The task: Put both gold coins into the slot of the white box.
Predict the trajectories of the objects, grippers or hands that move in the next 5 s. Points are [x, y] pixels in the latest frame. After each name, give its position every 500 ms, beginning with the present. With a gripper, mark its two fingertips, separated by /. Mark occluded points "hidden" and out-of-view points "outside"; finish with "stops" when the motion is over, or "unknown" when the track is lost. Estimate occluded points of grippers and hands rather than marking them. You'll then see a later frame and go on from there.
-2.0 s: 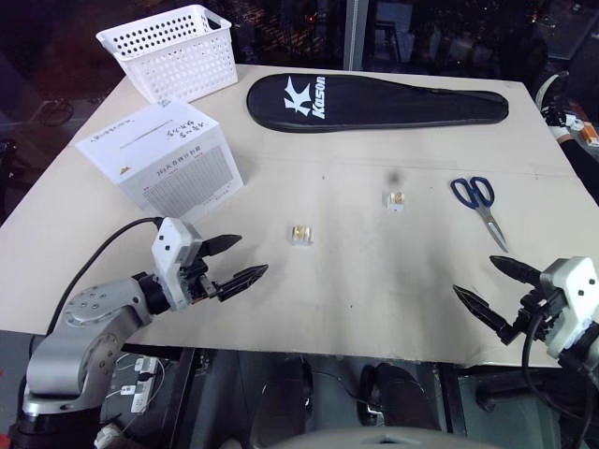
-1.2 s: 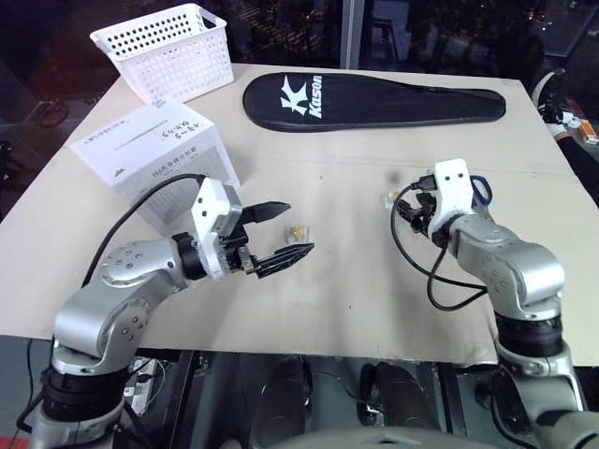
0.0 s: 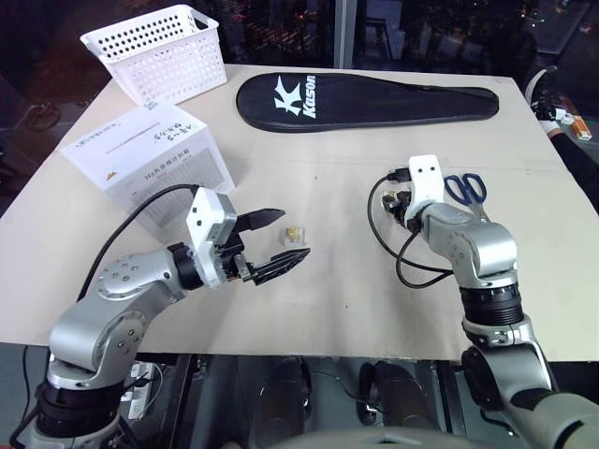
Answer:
gold coin: [390, 195] [391, 195] hidden hidden [343, 199] [301, 171] [246, 139] [135, 103] [140, 123] hidden hidden
left gripper: [285, 212]/[311, 249] [287, 209]/[312, 245] [298, 197]/[319, 228] [321, 190]/[333, 213] [340, 188]/[343, 202] [295, 169]/[299, 174] [240, 138]/[244, 143] [131, 102]/[135, 106] [139, 124]/[142, 128] [165, 159]/[170, 165] [200, 201]/[208, 210]
right gripper: [398, 193]/[383, 197] [396, 192]/[388, 195] [386, 190]/[381, 193] [365, 194]/[361, 199] [349, 197]/[345, 203] [360, 183]/[348, 209] [371, 168]/[349, 220] [371, 151]/[347, 212] [375, 156]/[350, 219] [357, 172]/[333, 223] [333, 192]/[312, 229]

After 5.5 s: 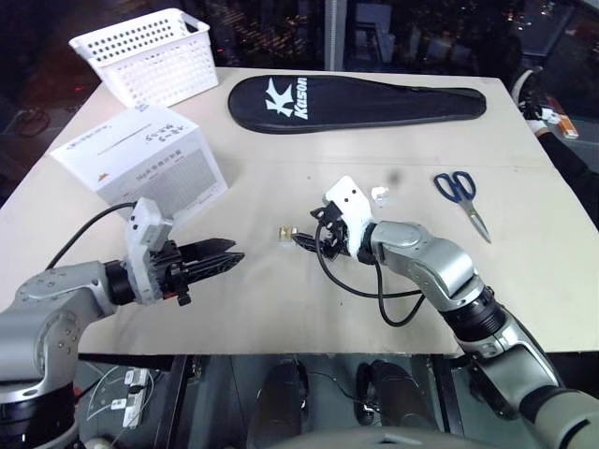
gold coin: [285, 232] [291, 231] [291, 231] [298, 230] stops
left gripper: [236, 242]/[245, 254] [229, 239]/[240, 252] [280, 244]/[294, 250] [283, 232]/[298, 236] [283, 226]/[300, 232] [287, 234]/[304, 240] [278, 231]/[295, 237] [285, 234]/[302, 240] [288, 228]/[306, 233] [293, 230]/[308, 234] [296, 226]/[309, 230]
right gripper: [310, 212]/[291, 236] [302, 219]/[284, 238] [351, 208]/[334, 255] [396, 221]/[381, 279] [399, 223]/[381, 282] [402, 219]/[385, 283] [402, 220]/[387, 282] [401, 222]/[383, 284] [398, 227]/[379, 292] [399, 231]/[380, 297] [400, 237]/[381, 302]

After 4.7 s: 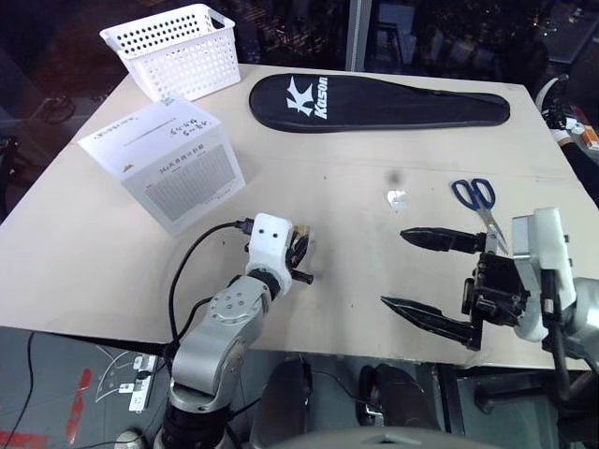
left gripper: [295, 230]/[309, 234] [295, 227]/[308, 230] [296, 227]/[305, 230] [291, 219]/[295, 222] [272, 203]/[276, 206] [279, 216]/[295, 223] [290, 224]/[299, 227] stops
right gripper: [400, 233]/[381, 298] [400, 237]/[381, 302] [401, 235]/[381, 301] [399, 228]/[377, 292] [392, 214]/[369, 275] [391, 210]/[367, 270] [393, 218]/[369, 278] [396, 222]/[371, 284] stops

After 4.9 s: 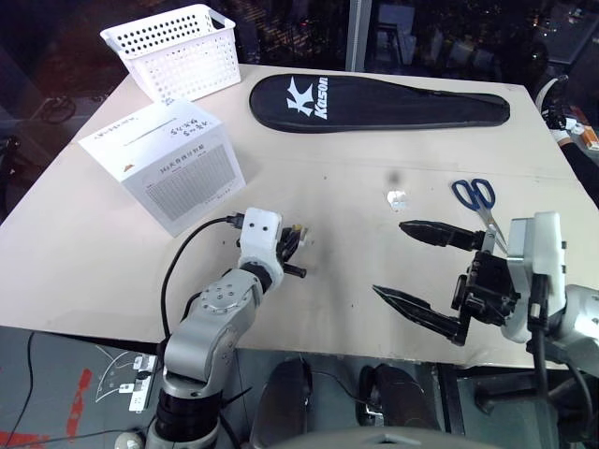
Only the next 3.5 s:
gold coin: [298, 230] [298, 227] [245, 173] [177, 106] [140, 85] [136, 117] [127, 125] hidden
left gripper: [291, 227]/[300, 231] [296, 227]/[299, 230] [242, 173]/[246, 176] [175, 107]/[178, 110] [137, 86]/[140, 89] [132, 117]/[136, 120] [127, 128]/[131, 131] [127, 126]/[131, 129]
right gripper: [399, 224]/[373, 286] [399, 224]/[373, 285] [385, 202]/[358, 258] [368, 174]/[340, 224] [355, 162]/[328, 213] [349, 166]/[328, 223] [351, 168]/[330, 225] [352, 172]/[332, 229]

